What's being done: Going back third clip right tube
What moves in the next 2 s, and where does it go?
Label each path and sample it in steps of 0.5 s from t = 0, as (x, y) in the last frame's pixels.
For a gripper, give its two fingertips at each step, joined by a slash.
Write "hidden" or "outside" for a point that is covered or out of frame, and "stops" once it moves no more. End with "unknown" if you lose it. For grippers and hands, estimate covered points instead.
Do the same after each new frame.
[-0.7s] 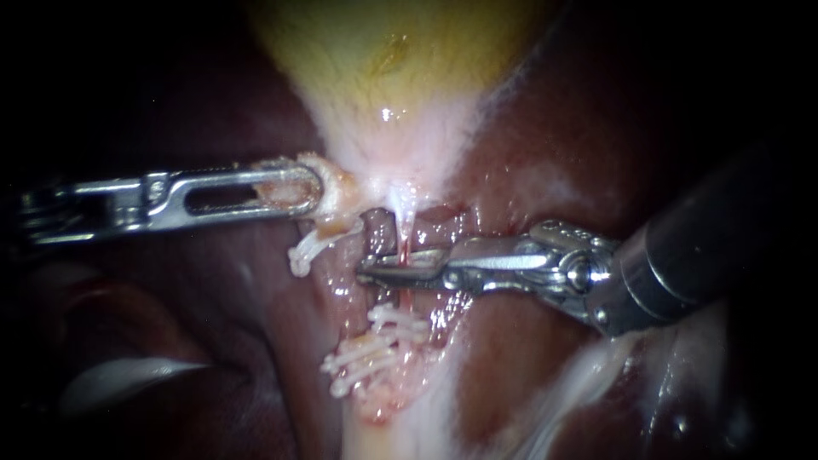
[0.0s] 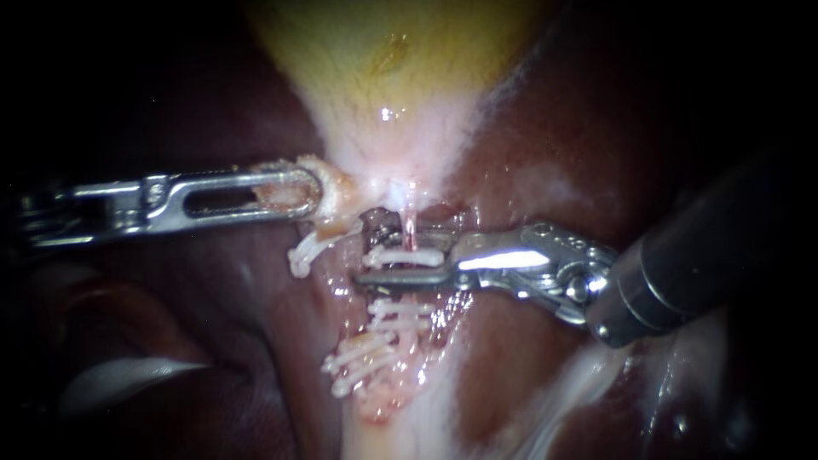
cut duct stump with white clip: (320, 207) (320, 208) (320, 208) (334, 211) (359, 217)
left gripper: (321, 193)/(317, 184) (320, 194)/(316, 186) (320, 194)/(316, 185) (339, 197)/(335, 188) (370, 204)/(366, 195)
right gripper: (369, 235)/(354, 279) (415, 230)/(406, 291) (469, 222)/(467, 299) (487, 220)/(487, 302) (488, 223)/(487, 304)

